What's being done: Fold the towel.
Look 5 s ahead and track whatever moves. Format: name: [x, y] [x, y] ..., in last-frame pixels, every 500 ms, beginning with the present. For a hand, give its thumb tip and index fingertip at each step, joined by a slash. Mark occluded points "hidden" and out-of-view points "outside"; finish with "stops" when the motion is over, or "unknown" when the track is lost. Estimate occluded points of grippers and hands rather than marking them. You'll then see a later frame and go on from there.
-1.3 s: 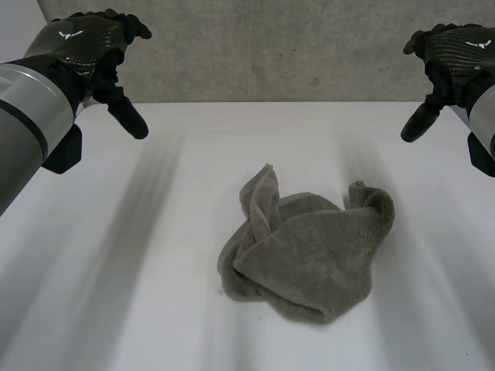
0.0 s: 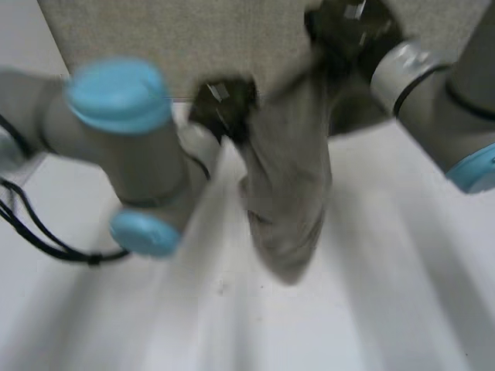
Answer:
gray towel: [295, 158] [239, 226] [240, 251] [252, 264] [256, 266] [250, 217] [232, 69] [270, 216] [290, 278] [294, 274] [259, 199]
left hand: [242, 140]/[254, 112] [212, 276]/[229, 240] [191, 269]/[209, 220] [177, 241]/[197, 185] [186, 263]/[206, 226] [176, 198]/[190, 179] [125, 45]/[133, 30] [149, 177]/[157, 161] [156, 223]/[164, 208] [150, 203]/[156, 188] [127, 129]/[135, 112]
right hand: [327, 73]/[313, 46] [309, 223]/[291, 205] [337, 256]/[313, 215] [368, 265]/[338, 198] [362, 285]/[333, 226] [362, 226]/[345, 204] [370, 88]/[357, 59] [328, 275]/[314, 258] [317, 300]/[300, 280] [323, 219]/[303, 194] [320, 143]/[309, 130]

